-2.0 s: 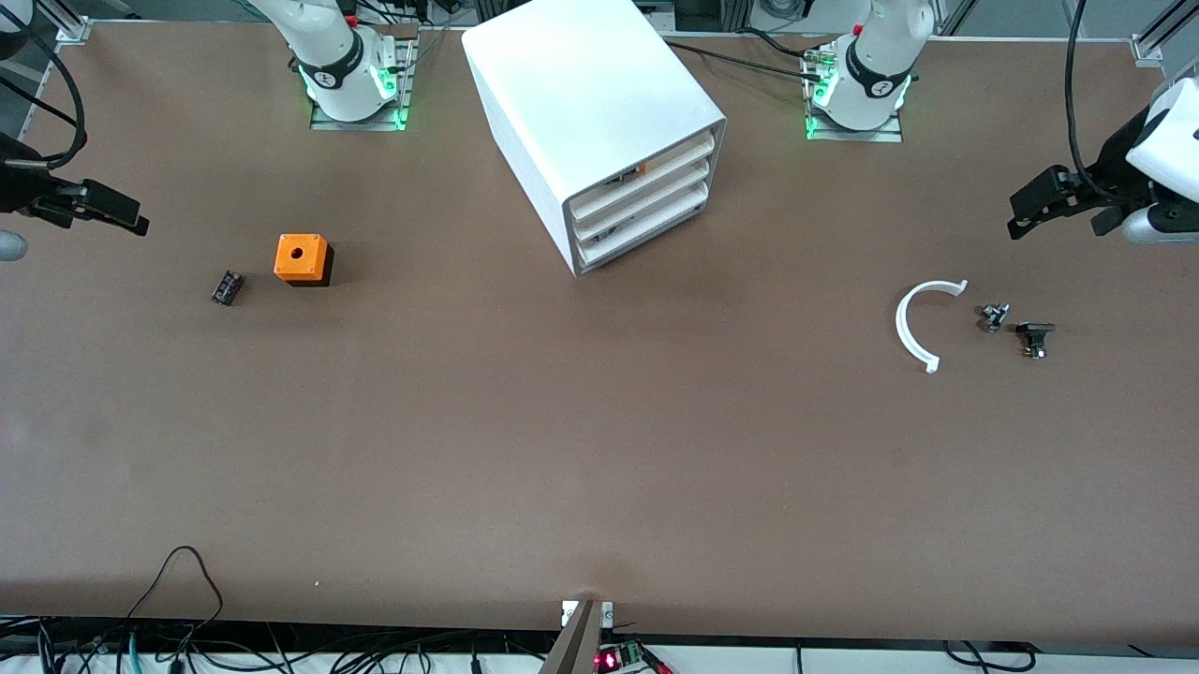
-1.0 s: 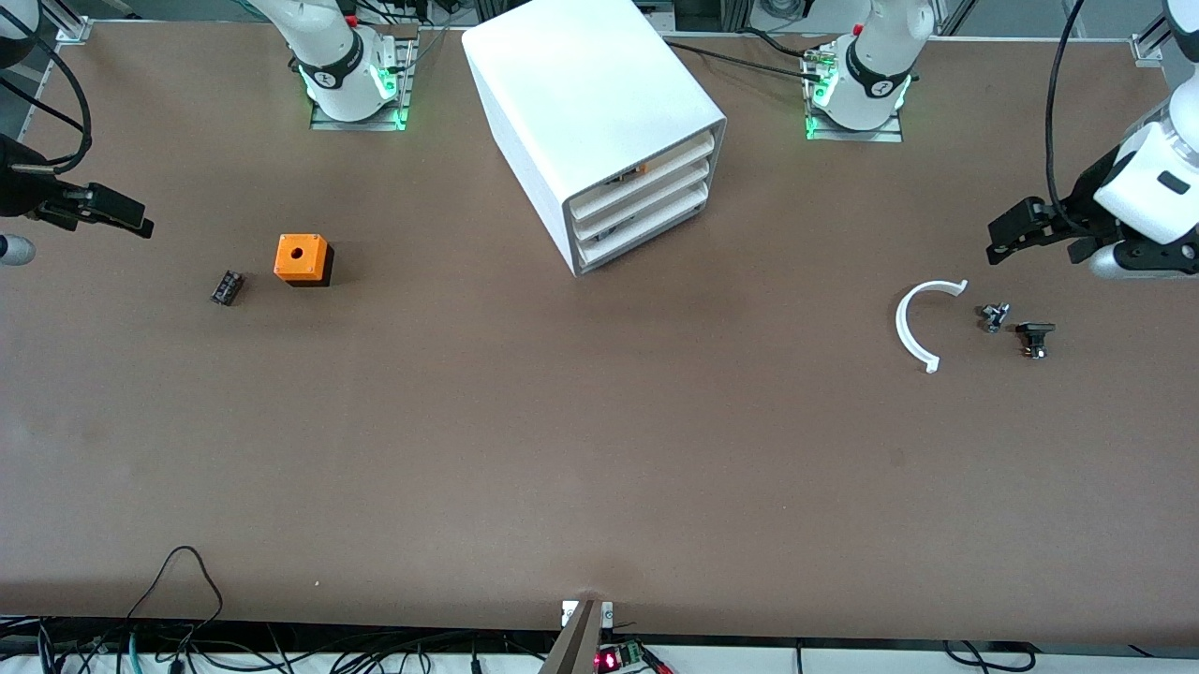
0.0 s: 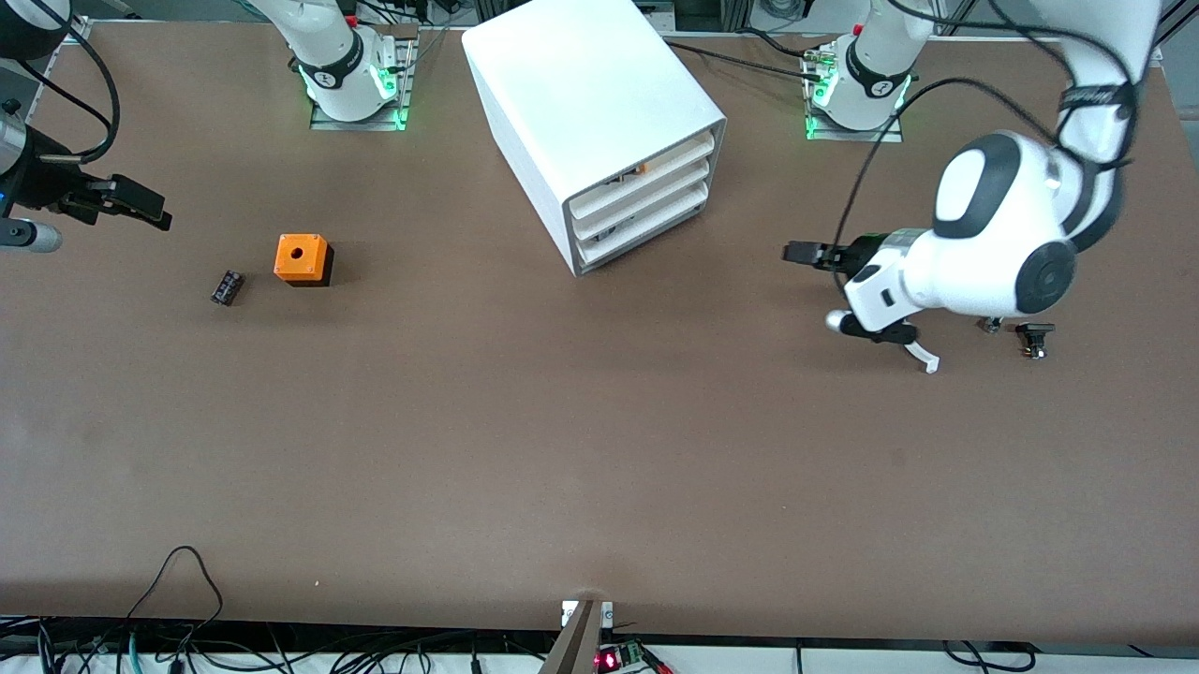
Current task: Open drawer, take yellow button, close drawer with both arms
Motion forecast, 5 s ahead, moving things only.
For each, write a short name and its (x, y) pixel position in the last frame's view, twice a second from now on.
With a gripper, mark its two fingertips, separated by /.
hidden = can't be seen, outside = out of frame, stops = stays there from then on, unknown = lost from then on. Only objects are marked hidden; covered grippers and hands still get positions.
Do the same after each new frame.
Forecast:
white top drawer: (605, 116) (605, 116) (605, 116) (625, 146) (645, 177) (667, 214) stops
yellow button with black body: (628, 174) (628, 174) (628, 174) (643, 194) (658, 214) (680, 255) (684, 264) stops
robot's left gripper: (786, 252)/(834, 262) (694, 203)/(728, 214) (664, 156)/(697, 170) (660, 152)/(682, 162) (701, 204)/(717, 212) (721, 244)/(739, 252) (810, 292)/(844, 300) (950, 217)/(1017, 236) (988, 204)/(1066, 218) stops
robot's right gripper: (97, 218)/(165, 224) (106, 214)/(173, 222) (114, 217)/(181, 225) (130, 226)/(199, 230) (174, 246)/(242, 245) (246, 275)/(310, 266) (377, 318)/(440, 294) (489, 333)/(542, 284) (606, 328)/(641, 273) (652, 319)/(674, 265) (662, 294)/(679, 241)

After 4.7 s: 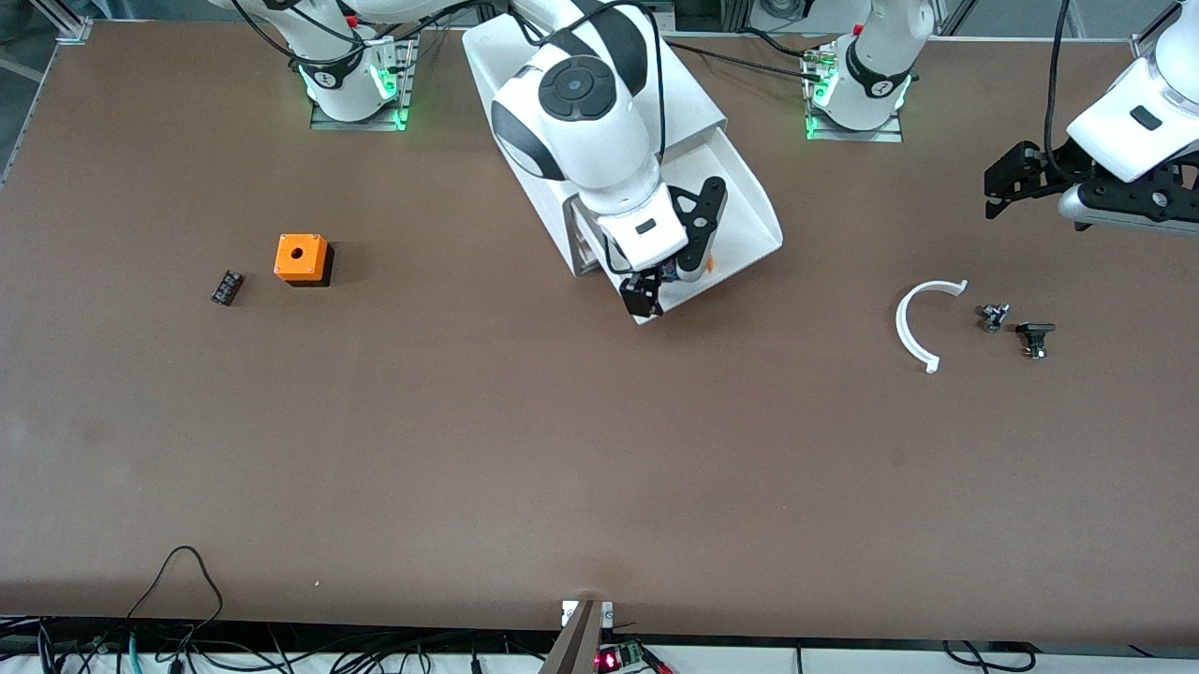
yellow button with black body: (684, 264) (684, 264) (684, 264) (684, 264) (684, 264) (685, 261) (688, 256) (682, 238) (607, 247) (465, 304) (324, 360)
robot's left gripper: (990, 212)/(1072, 224) (990, 212)/(1072, 224) (990, 213)/(1072, 224) (989, 214)/(1071, 224) (989, 214)/(1071, 225) (989, 215)/(1070, 225) (989, 215)/(1070, 226) (978, 234)/(1060, 247) (957, 247)/(1037, 262) (897, 271)/(969, 282) (762, 299)/(818, 290)
robot's right gripper: (655, 313)/(675, 259) (665, 290)/(682, 236) (660, 284)/(673, 232) (665, 277)/(675, 225) (662, 280)/(671, 229) (661, 284)/(667, 235) (667, 271)/(668, 248) (663, 261)/(664, 238) (571, 255)/(584, 230) (356, 349)/(387, 328) (266, 369)/(297, 358)

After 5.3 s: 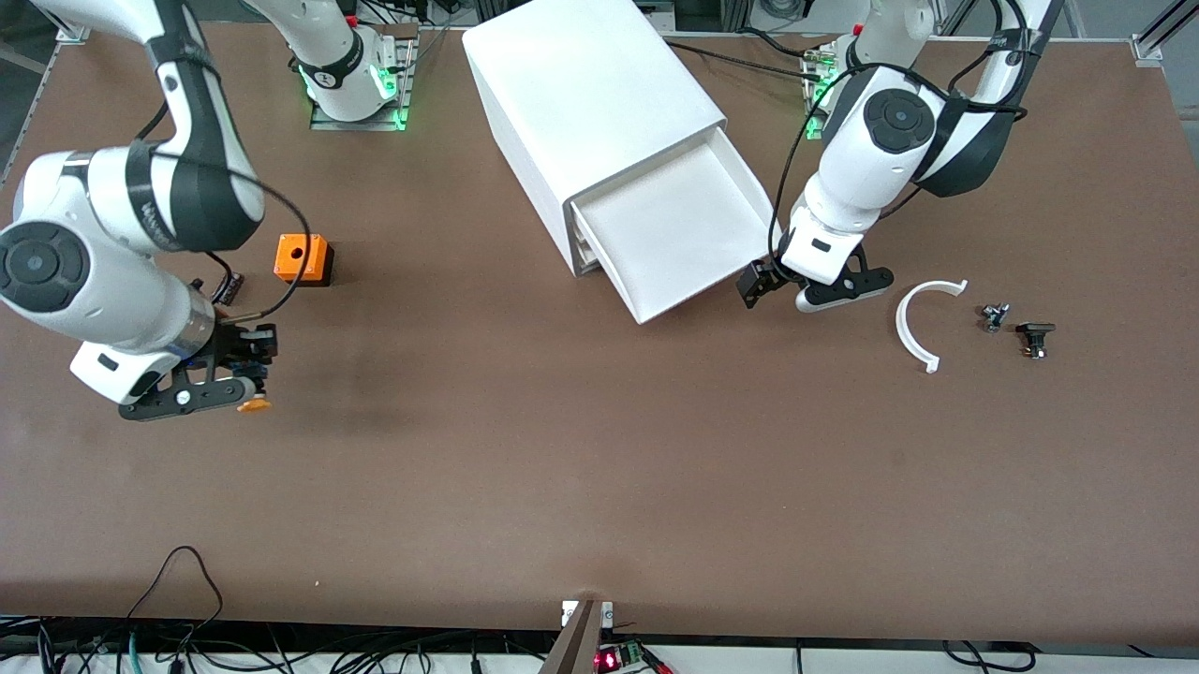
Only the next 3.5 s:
white top drawer: (673, 221) (658, 200) (625, 147) (605, 116) stops
yellow button with black body: (251, 389) (263, 379) (270, 370) (275, 364) stops
robot's left gripper: (748, 303)/(798, 289) (724, 289)/(771, 271) (666, 233)/(713, 218) (643, 202)/(693, 191) (716, 278)/(765, 261) (869, 278)/(934, 267) (976, 245)/(1049, 236) (974, 243)/(1047, 234)
robot's right gripper: (234, 363)/(264, 358) (240, 357)/(265, 354) (262, 352)/(286, 349) (254, 348)/(278, 344) (211, 344)/(265, 337) (169, 347)/(231, 345) (153, 321)/(220, 331) (39, 289)/(112, 306)

